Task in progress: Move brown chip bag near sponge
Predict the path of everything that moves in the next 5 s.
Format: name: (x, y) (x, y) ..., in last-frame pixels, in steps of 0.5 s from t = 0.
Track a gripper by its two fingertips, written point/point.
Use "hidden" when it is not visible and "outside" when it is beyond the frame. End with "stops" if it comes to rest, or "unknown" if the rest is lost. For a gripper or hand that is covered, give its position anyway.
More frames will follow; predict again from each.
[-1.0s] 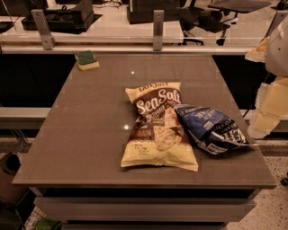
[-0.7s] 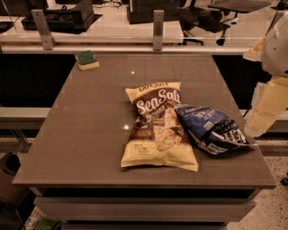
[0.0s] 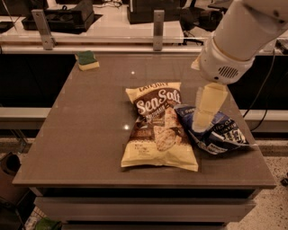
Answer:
brown sea salt chip bag: (159, 128) (159, 128) (159, 128) (159, 128) (159, 128) (160, 128) (160, 124) (161, 119) (162, 113) (162, 89) (162, 65)
blue chip bag: (212, 129) (212, 129) (212, 129) (212, 129) (212, 129) (212, 129) (214, 129) (215, 128) (217, 127) (218, 127) (219, 126)
robot gripper with yellow fingers: (198, 130)/(193, 66) (181, 138)/(178, 77) (164, 146)/(163, 88) (160, 146)/(159, 93) (155, 146)/(155, 99) (155, 146)/(157, 111) (156, 139)/(159, 114) (158, 129)/(160, 112) (161, 119)/(162, 110) (161, 94)/(162, 85) (162, 68)/(163, 60)

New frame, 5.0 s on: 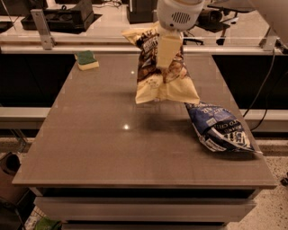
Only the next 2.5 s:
brown sea salt chip bag: (162, 65) (146, 47) (127, 34) (121, 33) (122, 35) (122, 37)
robot gripper with yellow fingers: (162, 68)/(163, 60) (148, 46)/(149, 40) (129, 26)/(132, 21) (124, 20)/(128, 16) stops

